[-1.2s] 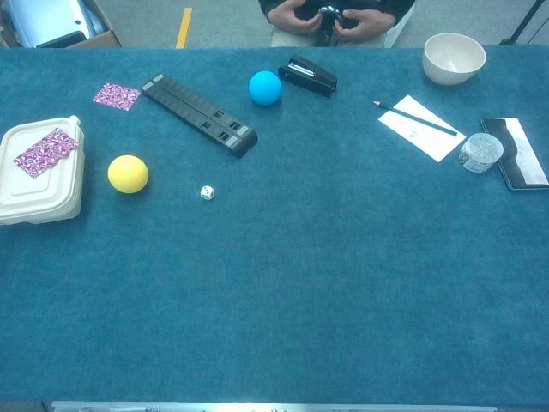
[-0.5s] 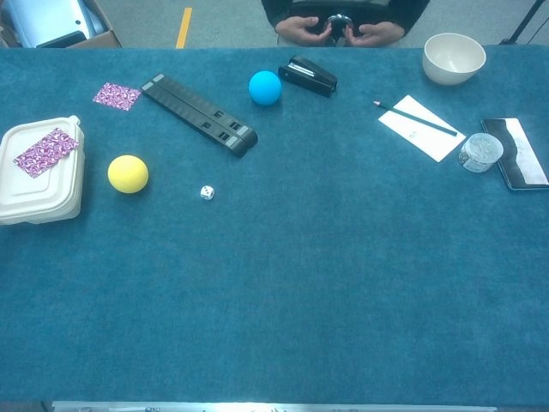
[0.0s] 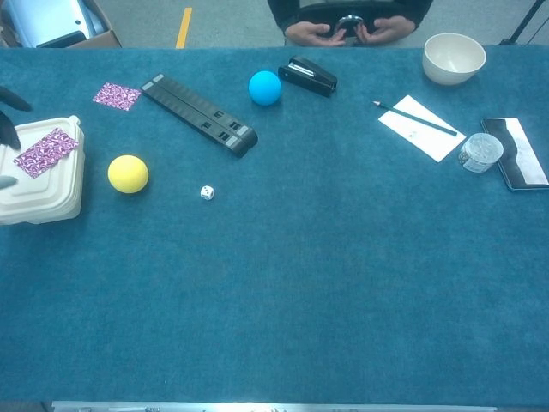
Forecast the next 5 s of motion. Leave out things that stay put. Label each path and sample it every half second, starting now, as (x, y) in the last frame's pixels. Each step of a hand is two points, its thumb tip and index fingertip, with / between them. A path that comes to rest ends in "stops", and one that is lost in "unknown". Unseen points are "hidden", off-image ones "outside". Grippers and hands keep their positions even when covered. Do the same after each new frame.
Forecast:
small white die: (207, 193) (207, 193) (207, 193) (207, 193) (207, 193) (207, 193) (207, 193) (206, 194) (202, 195) (197, 196) (195, 199)
robot hand: (16, 180)/(31, 109) (84, 210)/(114, 147) (119, 245)/(143, 191) (151, 242)/(170, 191) (185, 232)/(197, 186) (208, 227)/(217, 183) (212, 227)/(217, 185) (210, 229)/(214, 192) (200, 229)/(204, 193) (189, 231)/(193, 196) (184, 225)/(188, 188)
human hand on the left: (329, 27)/(345, 30) (341, 34)/(357, 35) (352, 37)/(359, 30) (325, 27)/(339, 22) (293, 14)/(316, 14) (286, 10)/(311, 10) stops
human hand on the right: (375, 23)/(360, 25) (388, 21)/(372, 23) (397, 21)/(381, 25) (376, 23)/(361, 23) (351, 22)/(339, 21) (342, 18)/(331, 18) stops

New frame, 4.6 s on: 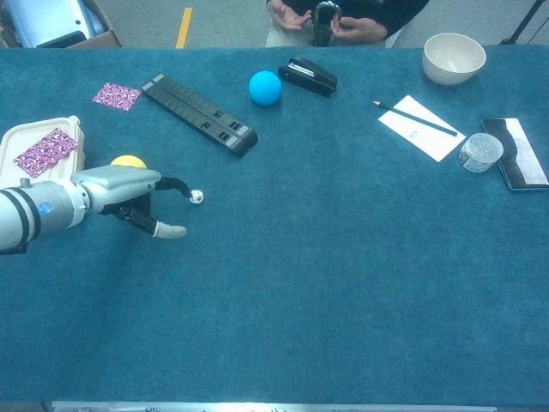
small white die: (196, 197) (195, 200) (195, 200) (195, 200) (187, 202) (181, 205) (178, 208) stops
robot hand: (186, 232)/(190, 197) (184, 223)/(188, 186) (201, 226)/(205, 190) (203, 231)/(205, 195) (193, 235)/(196, 198) (177, 236)/(182, 201) (171, 235)/(175, 198) (176, 227)/(180, 188) (146, 172)/(147, 115) outside outside

